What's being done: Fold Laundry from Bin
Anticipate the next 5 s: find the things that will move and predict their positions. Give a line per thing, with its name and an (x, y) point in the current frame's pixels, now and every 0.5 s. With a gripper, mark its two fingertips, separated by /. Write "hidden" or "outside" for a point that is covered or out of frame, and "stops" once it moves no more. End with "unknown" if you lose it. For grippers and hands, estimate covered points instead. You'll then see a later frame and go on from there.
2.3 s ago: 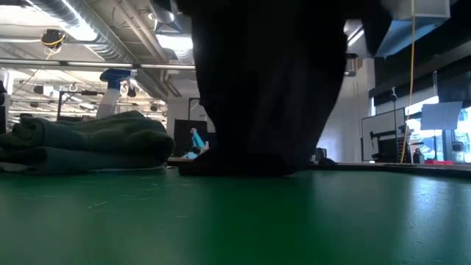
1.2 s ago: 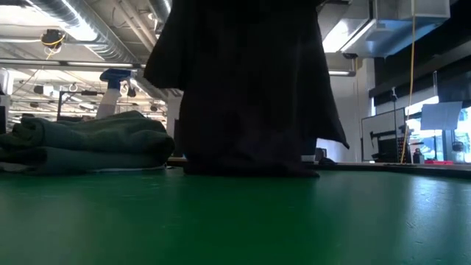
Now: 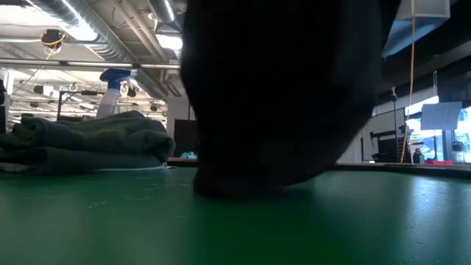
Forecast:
black T-shirt: (283, 77) (270, 75) (257, 74) (247, 76) (251, 95) (245, 123) (227, 154) (221, 166) (221, 171) stops
robot's left gripper: outside outside outside outside outside outside (191, 60)/(192, 60) (185, 46)/(191, 46) (176, 39)/(181, 25) (64, 118)/(60, 107) outside
robot's right gripper: outside outside (318, 6)/(318, 5) outside outside outside (304, 98)/(305, 98) (316, 87)/(320, 86) (315, 26)/(310, 40) (345, 73)/(337, 93) (431, 93)/(409, 137)

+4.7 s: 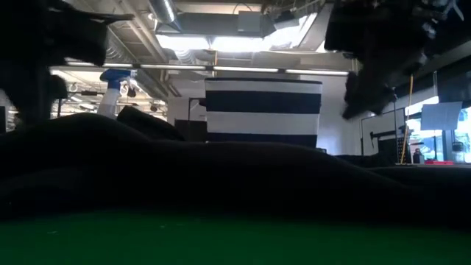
black T-shirt: (221, 173) (221, 173) (224, 174) (224, 176) (224, 177) (224, 177) (231, 173) (229, 155) (216, 124) (217, 127) (218, 127)
robot's left gripper: (38, 136)/(29, 126) outside outside (62, 62)/(62, 61) (88, 24)/(82, 11) (31, 150)/outside (78, 206)/(73, 208) (83, 55)/(83, 54) (146, 3)/(146, 3) (149, 12)/(148, 12) (148, 14)/(148, 14)
robot's right gripper: (351, 97)/(344, 119) outside/(452, 110) outside (451, 125)/(449, 126) (424, 31)/(416, 60) outside outside outside (377, 109)/(377, 109) outside outside

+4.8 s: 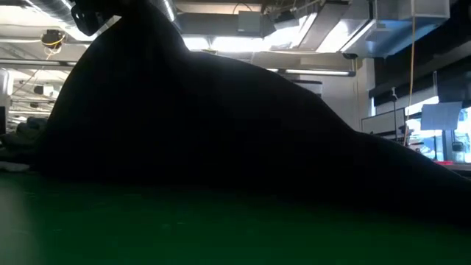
black T-shirt: (217, 127) (224, 124) (254, 109) (232, 174) (232, 191) (232, 201) (221, 198) (213, 193) stops
robot's left gripper: (148, 14)/(148, 13) (147, 13)/(147, 12) outside outside outside outside outside (148, 8)/outside (163, 103)/(172, 98) (135, 123)/(142, 123) (130, 132)/(133, 130)
robot's right gripper: outside outside outside outside outside outside outside (388, 109)/(378, 121) (352, 164)/(345, 156) (322, 165)/(319, 166) (301, 157)/(305, 162)

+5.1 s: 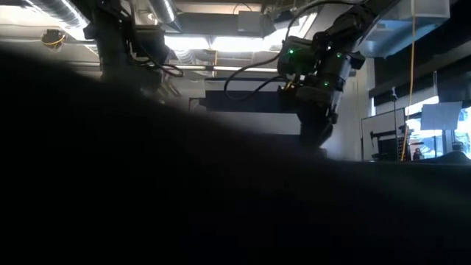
robot's left gripper: (130, 132)/(132, 130) (138, 116)/(138, 116) (134, 94)/(134, 94) (159, 80)/(163, 78) (194, 102)/(198, 97) (187, 168)/(192, 167) (180, 166)/(185, 166) (199, 97)/(203, 91) (171, 20)/outside outside outside
robot's right gripper: (299, 157)/(303, 161) (300, 157)/(303, 161) (302, 158)/(304, 162) (304, 158)/(306, 162) (303, 154)/(308, 154) (323, 177)/(328, 176) (345, 172)/(349, 165) (310, 99)/(311, 106) (317, 79)/(307, 92) (303, 47)/(297, 69) (310, 67)/(308, 90)

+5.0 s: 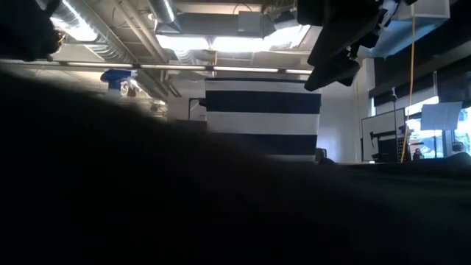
black T-shirt: (215, 196) (235, 197) (232, 203) (232, 203) (232, 203) (232, 203) (228, 199) (228, 199) (234, 199) (254, 188) (275, 177)
robot's left gripper: outside (179, 121)/(187, 114) (113, 90)/(98, 65) (106, 158)/(71, 136) (227, 124)/(232, 117) (81, 101)/(60, 84) (195, 140)/(185, 130) (251, 80)/(252, 67) outside (251, 116)/(251, 105) (257, 81)/(258, 73)
robot's right gripper: (310, 67)/(308, 90) (305, 70)/(306, 92) (308, 67)/(310, 91) (306, 67)/(309, 91) (308, 65)/(311, 91) (335, 39)/(331, 71) (333, 40)/(330, 72) (339, 36)/(337, 70) (337, 35)/(335, 69) (335, 34)/(334, 68) (329, 29)/(328, 64)

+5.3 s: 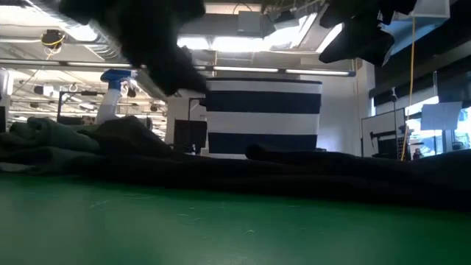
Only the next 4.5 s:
black T-shirt: (287, 171) (287, 171) (287, 171) (280, 162) (261, 141) (246, 131) (234, 136) (225, 140) stops
robot's left gripper: (207, 92)/(204, 85) (193, 153)/(186, 156) (192, 157)/(185, 160) (187, 162)/(184, 164) (204, 83)/(204, 83) outside outside outside (138, 47)/(134, 32) (194, 159)/(195, 157)
robot's right gripper: (320, 30)/(321, 63) (321, 32)/(322, 64) (319, 34)/(320, 65) (318, 35)/(319, 65) (321, 33)/(321, 64) (399, 6)/(378, 57) outside outside (381, 101)/(369, 114) (387, 186)/(375, 183)

